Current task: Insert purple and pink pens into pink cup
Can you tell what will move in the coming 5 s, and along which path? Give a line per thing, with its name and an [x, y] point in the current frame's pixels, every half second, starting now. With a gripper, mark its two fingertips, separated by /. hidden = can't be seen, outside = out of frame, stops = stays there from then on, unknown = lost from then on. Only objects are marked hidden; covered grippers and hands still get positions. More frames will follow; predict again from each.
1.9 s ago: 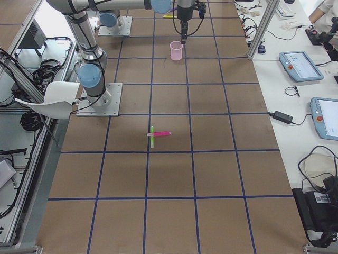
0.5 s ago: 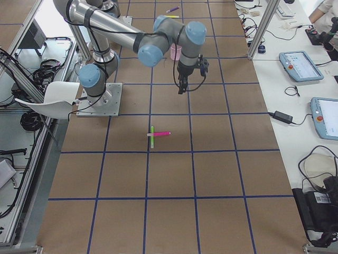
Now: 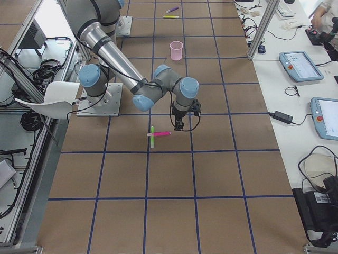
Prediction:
pink pen: [159, 134] [159, 134] [159, 134] [159, 134] [159, 134] [159, 134] [158, 133] [171, 112] [188, 85] [187, 62] [183, 40]
robot's left gripper: outside outside outside outside outside outside/[180, 0] [175, 1]/[180, 5] [175, 4]/[179, 9] [175, 7]/[178, 10] stops
robot's right gripper: [173, 115]/[176, 130] [169, 124]/[172, 138] [163, 124]/[165, 136] [162, 128]/[164, 135] [162, 129]/[163, 135] [161, 129]/[162, 135] [161, 131]/[162, 134] [168, 128]/[169, 131] [193, 86]/[194, 88] [193, 43]/[195, 44] [183, 28]/[184, 30]

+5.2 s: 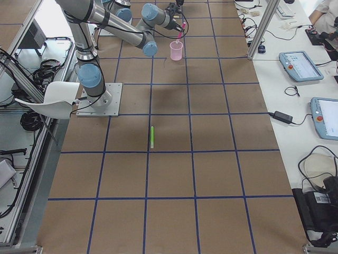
pink pen: [181, 32] [181, 35] [180, 38] [179, 44] [178, 50] stops
purple pen: hidden hidden hidden hidden [191, 2] hidden hidden [179, 34] [179, 38] [178, 41] [176, 42]
robot's left gripper: [176, 7]/[177, 8] [180, 0]/[181, 1] outside outside outside [195, 8]/[197, 9] [187, 19]/[190, 20] [183, 26]/[186, 26] [182, 29]/[184, 30] [180, 33]/[183, 34] [179, 33]/[182, 35]
robot's right gripper: [181, 29]/[183, 30] [182, 29]/[184, 30] [181, 33]/[183, 34] [178, 34]/[181, 38] [186, 33]/[192, 43] [190, 41]/[194, 52] [183, 40]/[187, 50] stops

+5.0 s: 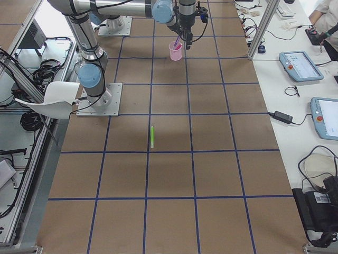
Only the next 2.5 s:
purple pen: [176, 42] [176, 45] [175, 47] stops
robot's left gripper: [179, 33]/[182, 35] [180, 33]/[182, 34] [179, 34]/[183, 36] [176, 29]/[186, 34] [182, 17]/[188, 26] [186, 2]/[189, 10]

